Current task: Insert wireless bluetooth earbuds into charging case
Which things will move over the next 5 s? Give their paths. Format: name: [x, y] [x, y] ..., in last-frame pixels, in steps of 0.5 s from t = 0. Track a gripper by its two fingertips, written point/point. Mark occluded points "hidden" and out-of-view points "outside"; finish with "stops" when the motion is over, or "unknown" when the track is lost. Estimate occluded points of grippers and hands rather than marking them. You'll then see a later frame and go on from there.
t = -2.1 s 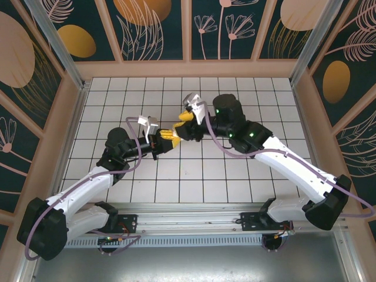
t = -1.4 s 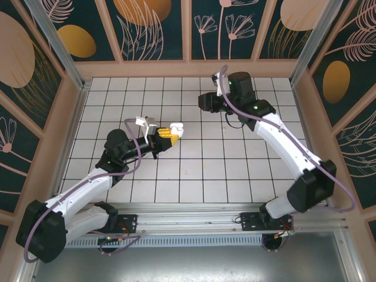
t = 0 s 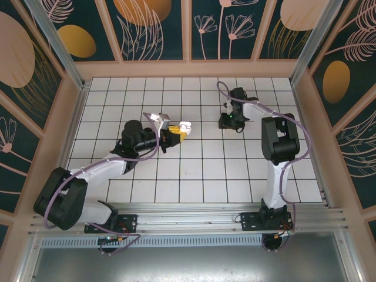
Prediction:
white earbud charging case: [185, 128] [185, 128] [185, 128] [184, 127] [184, 127] [183, 126] [184, 126] [183, 124] [182, 121] [181, 119] [179, 118]
white wireless earbud: hidden hidden hidden hidden hidden [209, 107] [198, 109] [189, 113] [186, 116] [183, 116] [181, 116]
robot's left gripper: [184, 130]/[185, 132] [184, 131]/[185, 132] [184, 131]/[185, 132] [183, 129]/[184, 131] [183, 130]/[184, 132] [182, 128]/[183, 130] [183, 128]/[184, 129] [182, 125]/[183, 127] [181, 123]/[182, 125] [180, 121]/[181, 123] [179, 120]/[180, 122]
robot's right gripper: [222, 127]/[227, 127] [223, 127]/[226, 127] [222, 127]/[224, 127] [221, 114]/[222, 114] [213, 110]/[214, 110] [211, 102]/[212, 101] [200, 100]/[201, 100] [190, 106]/[190, 105] [187, 107]/[187, 107] [185, 109]/[185, 109] [183, 111]/[184, 110]

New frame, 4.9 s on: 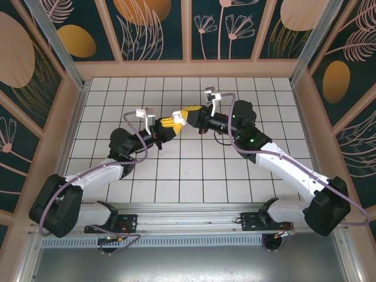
white earbud charging case: [179, 118] [178, 117] [179, 119] [182, 122] [183, 123] [184, 125] [184, 126] [184, 127] [186, 122] stops
robot's left gripper: [179, 120]/[180, 122] [179, 120]/[179, 121] [179, 121]/[180, 122] [182, 124]/[182, 126] [184, 124]/[184, 126] [184, 125]/[184, 127] [184, 127]/[184, 129] [184, 128]/[184, 129] [186, 123]/[186, 124] stops
robot's right gripper: [183, 110]/[184, 110] [182, 113]/[184, 111] [183, 111]/[188, 107] [187, 102]/[193, 98] [181, 112]/[185, 110] [184, 115]/[187, 111] [200, 108]/[204, 104] [186, 117]/[190, 115] [198, 117]/[203, 113] [189, 121]/[192, 117] [187, 121]/[188, 119]

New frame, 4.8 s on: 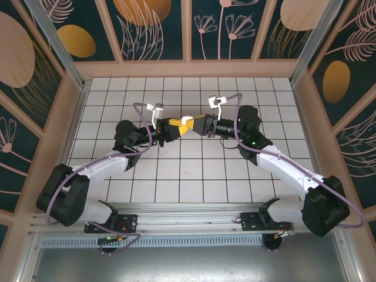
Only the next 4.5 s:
white earbud charging case: [187, 122] [189, 120] [197, 130] [206, 140] [213, 148] stops
robot's left gripper: [188, 124]/[188, 125] [187, 121]/[189, 126] [176, 120]/[185, 126] [163, 129]/[176, 132] [162, 131]/[176, 134] [130, 112]/[151, 115] [90, 116]/[112, 112] [94, 138]/[116, 133] [100, 132]/[121, 129] [101, 128]/[122, 125]
robot's right gripper: [187, 122]/[188, 120] [189, 119]/[190, 118] [209, 114]/[211, 115] [209, 144]/[211, 145] [210, 147]/[215, 149] [219, 127]/[229, 128] [248, 110]/[271, 110] [258, 138]/[279, 142] [261, 130]/[282, 135] [256, 127]/[276, 130]

